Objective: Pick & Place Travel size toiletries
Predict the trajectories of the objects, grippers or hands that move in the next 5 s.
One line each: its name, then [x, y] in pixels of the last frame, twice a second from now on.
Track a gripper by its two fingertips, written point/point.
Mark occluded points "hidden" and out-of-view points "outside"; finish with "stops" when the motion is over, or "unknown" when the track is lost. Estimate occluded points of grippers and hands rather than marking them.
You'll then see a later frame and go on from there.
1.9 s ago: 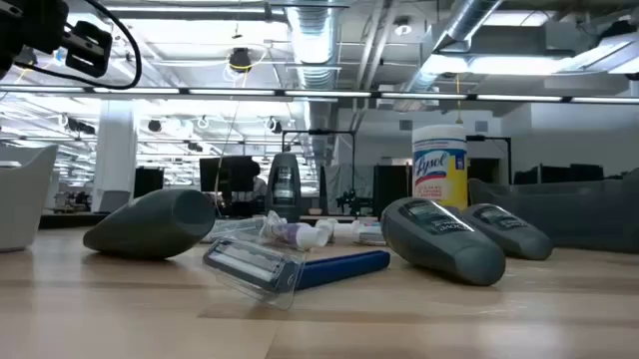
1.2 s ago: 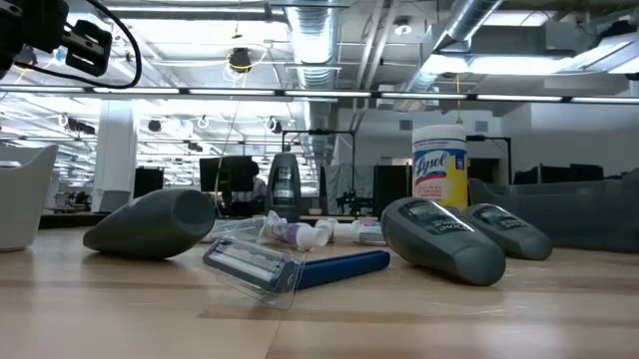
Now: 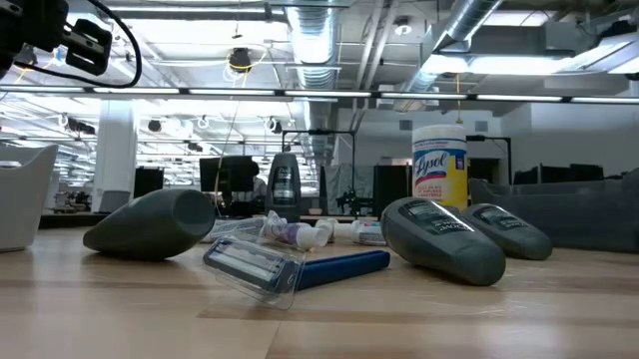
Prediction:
gray Dove deodorant bottle: [284, 191] [284, 191] [284, 191] [284, 191] [284, 191] [284, 191] [284, 191] [286, 186] [296, 161] [306, 136] [360, 134]
robot's right gripper: outside outside outside outside outside/[389, 20] [293, 60]/[297, 77] [270, 122]/[276, 135] [264, 161]/[271, 170] [268, 179]/[273, 184] [279, 144]/[282, 150] [381, 93]/[384, 99]

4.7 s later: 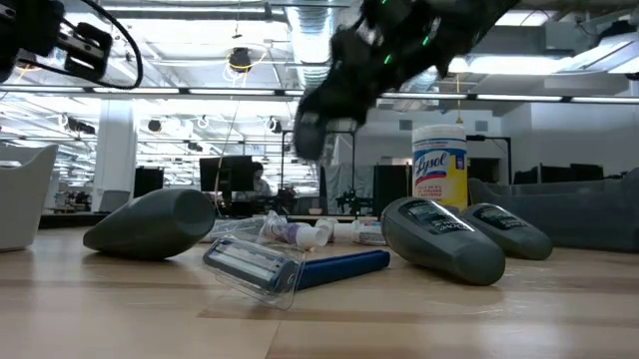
gray Dove deodorant bottle: [310, 126] [393, 139] [475, 152] [557, 166] [553, 201] [551, 218] stops
robot's left gripper: outside outside outside outside [128, 7]/outside outside outside outside outside outside outside
robot's right gripper: [303, 101]/[306, 108] [440, 103]/[443, 108] [514, 140]/[517, 142] [530, 170]/[534, 171] [527, 181]/[534, 182] [477, 143]/[498, 153] [414, 143]/[428, 152] [401, 197]/[401, 198] [394, 228]/[393, 225] [399, 246]/[398, 243] [383, 202]/[385, 204]

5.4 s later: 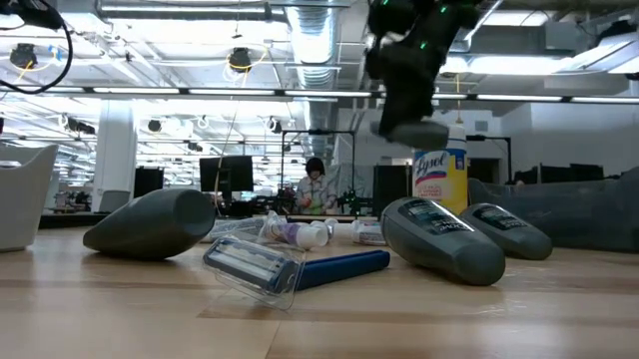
gray Dove deodorant bottle: [411, 134] [478, 139] [548, 168] [559, 206] [565, 217] stops
gray Dove deodorant bottle: [504, 231] [504, 231] [504, 231] [504, 231] [504, 231] [504, 231] [511, 217] [509, 145] [575, 129] [577, 149] [581, 167]
robot's right gripper: [383, 129]/[388, 136] [452, 148]/[458, 153] [512, 185]/[515, 186] [516, 194]/[528, 194] [480, 140]/[517, 156] [473, 225]/[521, 229] [480, 253]/[509, 253] [491, 141]/[516, 144] [559, 152]/[590, 145] [558, 171]/[593, 165] [561, 172]/[598, 166]

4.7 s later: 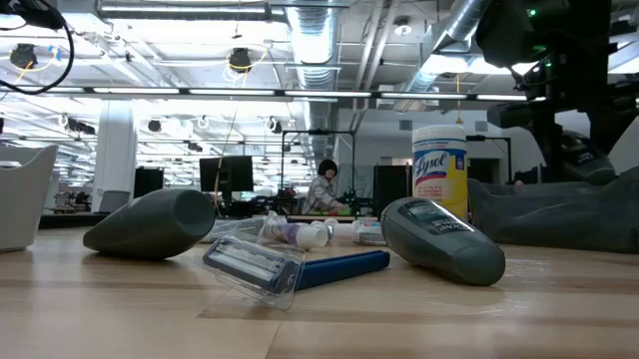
gray Dove deodorant bottle: [578, 157] [583, 174] [588, 192] [593, 209] stops
gray Dove deodorant bottle: [441, 240] [441, 240] [441, 240] [441, 240] [442, 240] [442, 240] [451, 241] [461, 202] [471, 126] [548, 137] [588, 159]
blue razor with clear cap: [296, 269] [296, 269] [296, 269] [296, 269] [296, 269] [296, 269] [305, 269] [321, 269] stops
robot's right gripper: [556, 171]/[592, 166] [567, 172]/[605, 166] [576, 186]/[615, 178] [549, 174]/[596, 165] [412, 136]/[456, 155] [367, 183]/[420, 194] [381, 263]/[444, 263] [426, 254]/[458, 248] [442, 126]/[462, 123] [540, 150]/[556, 144] [573, 182]/[579, 173]

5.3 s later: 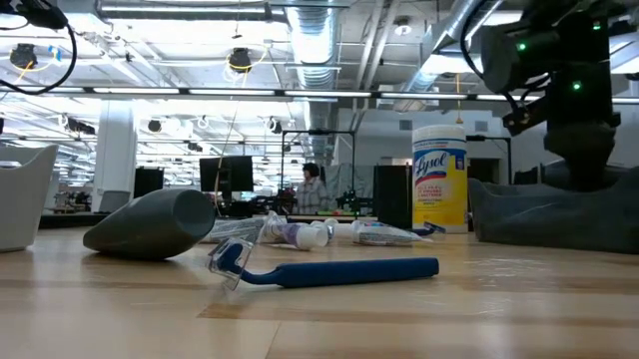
gray Dove deodorant bottle: [593, 177] [602, 191] stops
robot's left gripper: outside outside outside outside [208, 4]/outside [177, 114]/[96, 75] [202, 216]/[123, 197] [187, 264]/[115, 265] [192, 259]/[141, 263] [215, 207]/[176, 206] [270, 44]/[261, 23]
robot's right gripper: [584, 195]/[586, 185] [583, 197]/[587, 182] [444, 97]/[462, 110] outside/[387, 8] outside outside outside outside outside outside outside

